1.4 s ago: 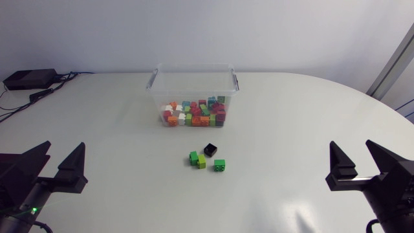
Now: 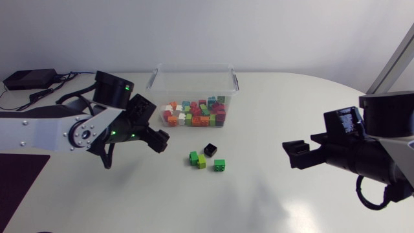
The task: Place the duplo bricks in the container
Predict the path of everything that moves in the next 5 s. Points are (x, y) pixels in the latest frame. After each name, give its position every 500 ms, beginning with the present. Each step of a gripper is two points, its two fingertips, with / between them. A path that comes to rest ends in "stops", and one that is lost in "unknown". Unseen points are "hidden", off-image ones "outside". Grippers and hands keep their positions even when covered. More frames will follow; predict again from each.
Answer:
green duplo brick: (193, 158) (193, 158) (193, 158) (191, 161) (185, 117) (179, 73) (177, 62) (187, 85) (200, 99) stops
lime duplo brick: (201, 162) (201, 162) (201, 162) (199, 165) (192, 118) (186, 71) (184, 60) (192, 84) (197, 99) stops
green duplo brick: (219, 165) (219, 165) (219, 165) (219, 165) (219, 165) (219, 165) (223, 164) (233, 139) (237, 88) (229, 67) (217, 78)
robot's left gripper: (150, 123)/(170, 140) (182, 152)/(188, 176) (192, 153)/(194, 170) (191, 163)/(191, 170) (187, 129)/(188, 138) (176, 73)/(182, 79) (176, 68)/(182, 71) (170, 57)/(186, 63) (165, 79)/(185, 94) (169, 122)/(186, 141) (178, 131)/(193, 151)
robot's right gripper: (278, 149)/(308, 141) (258, 173)/(281, 156) (251, 182)/(271, 162) (239, 177)/(257, 156) (224, 182)/(234, 158) (222, 177)/(226, 156) (218, 171)/(220, 165) (234, 149)/(235, 144) (236, 94)/(239, 90) (225, 71)/(229, 68) (211, 64)/(216, 62)

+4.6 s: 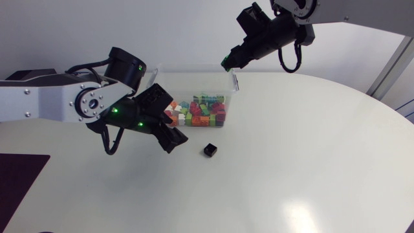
green duplo brick: (227, 64) (215, 82) hidden hidden hidden (180, 103) stops
black duplo brick: (210, 150) (210, 150) (210, 150) (210, 151) (209, 144) (197, 101) (184, 72) (181, 63) (186, 92) (188, 104) (188, 104)
robot's left gripper: (172, 124)/(188, 144) (182, 137)/(197, 156) (202, 140)/(218, 156) (204, 146)/(218, 157) (207, 153)/(213, 159) (193, 102)/(202, 107) (180, 58)/(189, 61) (176, 58)/(191, 63) (153, 50)/(178, 59) (103, 49)/(137, 61) (53, 71)/(94, 79)
robot's right gripper: (223, 68)/(228, 66) (206, 70)/(215, 66) (238, 54)/(260, 47) (270, 76)/(292, 69) (292, 101)/(316, 89) (302, 133)/(327, 119) (308, 140)/(336, 127) (320, 141)/(355, 127) (337, 146)/(379, 136) (335, 148)/(377, 140) (336, 144)/(378, 137)

